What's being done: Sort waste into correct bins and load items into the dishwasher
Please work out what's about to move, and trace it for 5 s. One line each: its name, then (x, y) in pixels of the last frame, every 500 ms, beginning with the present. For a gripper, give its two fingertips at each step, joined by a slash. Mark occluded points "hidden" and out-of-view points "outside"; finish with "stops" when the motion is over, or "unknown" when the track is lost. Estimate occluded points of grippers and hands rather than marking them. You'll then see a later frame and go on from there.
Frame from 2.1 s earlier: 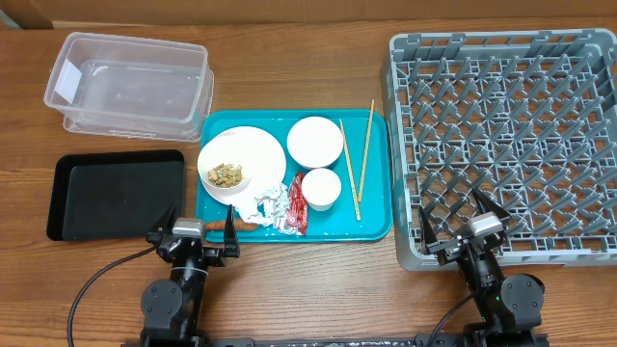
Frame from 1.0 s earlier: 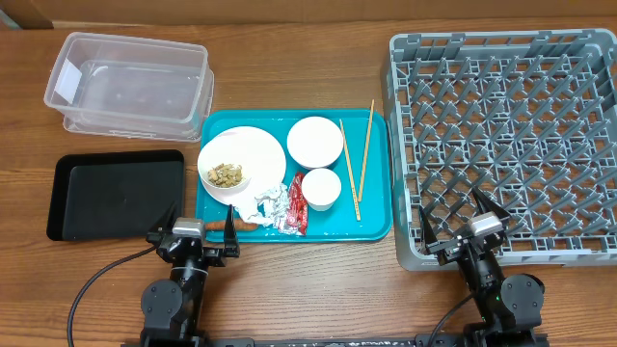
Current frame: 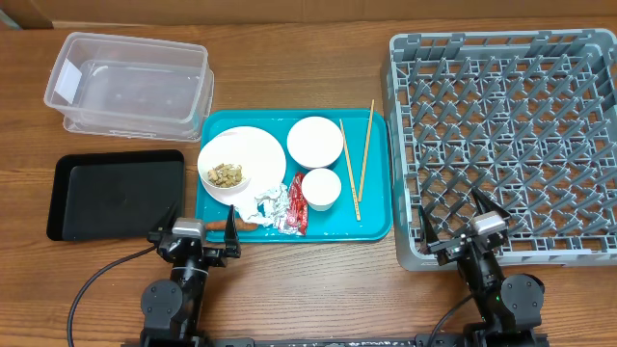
white paper napkin: (251, 210) (251, 210) (251, 210) (251, 210) (251, 210) (251, 210) (251, 210) (251, 208) (243, 168) (209, 104) hidden
robot's left gripper: (180, 202)/(231, 207) (173, 204)/(226, 206) (188, 197)/(239, 199) (200, 198)/(249, 195) (223, 222)/(265, 215) (242, 220)/(253, 217) (242, 219)/(253, 217) (250, 218)/(250, 218) (233, 178)/(233, 178) (175, 87)/(175, 87) (148, 94)/(167, 86)
robot's right gripper: (422, 206)/(473, 189) (448, 193)/(504, 187) (448, 174)/(504, 174) (450, 172)/(506, 173) (452, 173)/(508, 175) (453, 173)/(509, 175) (453, 173)/(509, 175) (453, 173)/(509, 176) (457, 173)/(514, 176) stops

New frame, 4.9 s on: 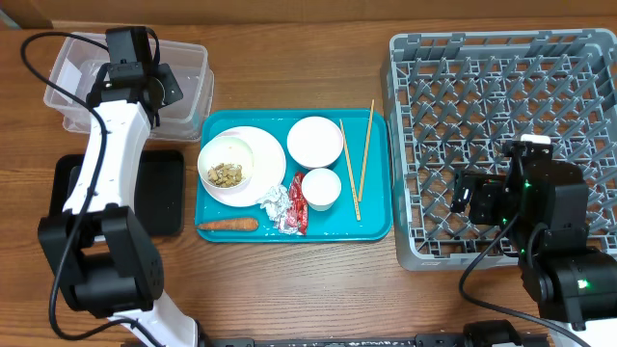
crumpled white paper ball: (276, 202) (276, 202) (276, 204) (276, 207) (275, 212) (275, 215) (275, 216) (273, 216) (229, 121) (190, 102) (169, 92)
robot's left gripper: (153, 92)/(162, 88) (197, 142)/(222, 135) (252, 190)/(279, 188) (261, 201)/(287, 200) (272, 208)/(272, 208) (267, 174)/(269, 174) (263, 203)/(286, 201) (274, 209)/(274, 209) (225, 112)/(225, 112) (154, 75)/(157, 74) (185, 133)/(208, 123)

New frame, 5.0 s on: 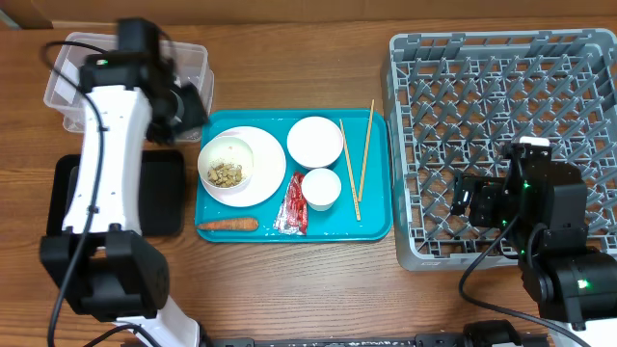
red and silver wrapper: (293, 205) (293, 205) (293, 205) (293, 205) (292, 206) (270, 172) (218, 139) (167, 107) (160, 106) stops
robot's left gripper: (185, 133)/(208, 123) (262, 206)/(288, 202) (277, 220)/(301, 216) (284, 218)/(297, 215) (296, 218)/(297, 218) (269, 181)/(269, 181) (168, 78)/(168, 78) (145, 94)/(163, 85) (227, 132)/(247, 128) (246, 159)/(262, 157) (246, 158)/(262, 156)

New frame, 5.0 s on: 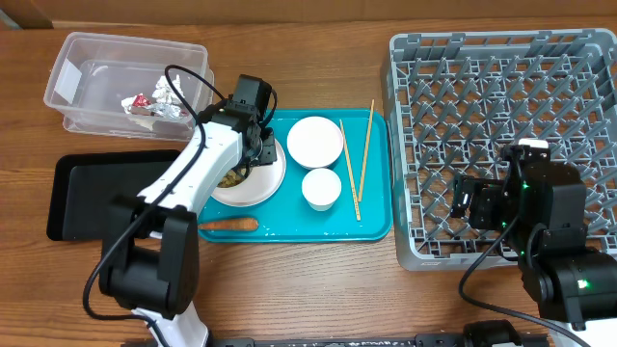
small white bowl: (226, 163) (223, 164) (188, 166) (161, 169) (162, 173) (163, 173) (164, 168) (164, 168) (161, 168) (166, 166) (195, 156)
rice and brown food scraps: (226, 173) (224, 176) (189, 174) (159, 176) (150, 193) (147, 203) (150, 203) stops
robot's left gripper: (246, 158)/(262, 156) (251, 163)/(251, 163) (230, 155)/(231, 155) (174, 148)/(174, 148) (152, 159)/(152, 159) (154, 153)/(154, 153) (152, 149)/(151, 149) (151, 149)/(151, 148) (146, 148)/(146, 148) (141, 153)/(141, 152) (191, 138)/(191, 138)

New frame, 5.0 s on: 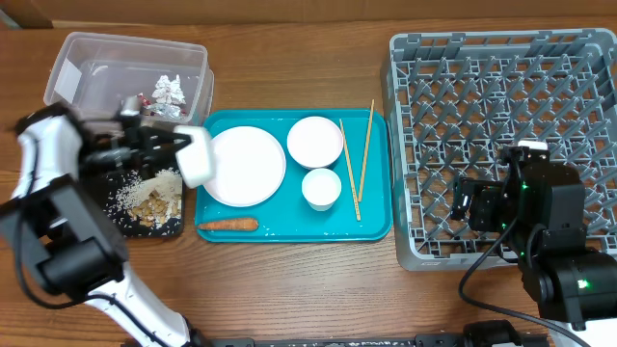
small white bowl: (195, 156) (224, 148) (238, 151) (234, 162) (237, 166) stops
white cup: (321, 189) (321, 189) (321, 189) (321, 189) (321, 189) (321, 189) (319, 190) (326, 147) (350, 126) (385, 133) (395, 135)
robot's left gripper: (191, 138)/(191, 138) (239, 140)/(239, 140) (261, 152)/(261, 152) (259, 167)/(259, 167) (264, 153)/(282, 152) (296, 173)/(315, 174) (301, 194)/(301, 194) (311, 139)/(311, 139) (330, 128)/(330, 128) (370, 138)/(370, 138) (377, 138)/(377, 138)
robot's right gripper: (457, 182)/(514, 185) (457, 182)/(514, 185) (457, 182)/(514, 185) (457, 182)/(514, 185) (457, 183)/(514, 186) (457, 183)/(514, 186) (459, 183)/(517, 187) (453, 138)/(502, 149) (388, 147)/(397, 131) (391, 153)/(393, 133) (391, 151)/(392, 134)

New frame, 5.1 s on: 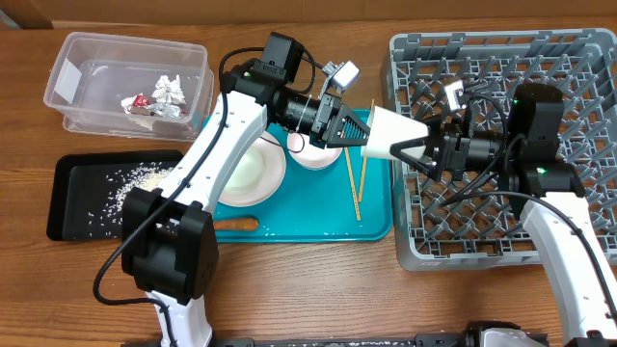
white cup: (395, 135) (394, 134) (399, 134) (502, 160) (604, 186) (588, 194) (582, 198) stops
robot's left gripper: (377, 138)/(377, 138) (374, 141)/(377, 138) (291, 150)/(302, 145) (173, 140)/(188, 133) (170, 140)/(186, 133) (170, 140)/(186, 133) (170, 140)/(186, 133) (169, 140)/(186, 133) (166, 142)/(190, 133) (127, 168)/(156, 154) (122, 169)/(152, 154)
robot's right gripper: (391, 150)/(392, 134) (391, 149)/(392, 135) (396, 142)/(410, 138) (544, 128)/(572, 145) (609, 171)/outside (586, 185)/(614, 215) (584, 184)/(614, 216) (592, 127)/outside (394, 108)/(430, 104) (327, 126)/(363, 120) (344, 144)/(350, 144)

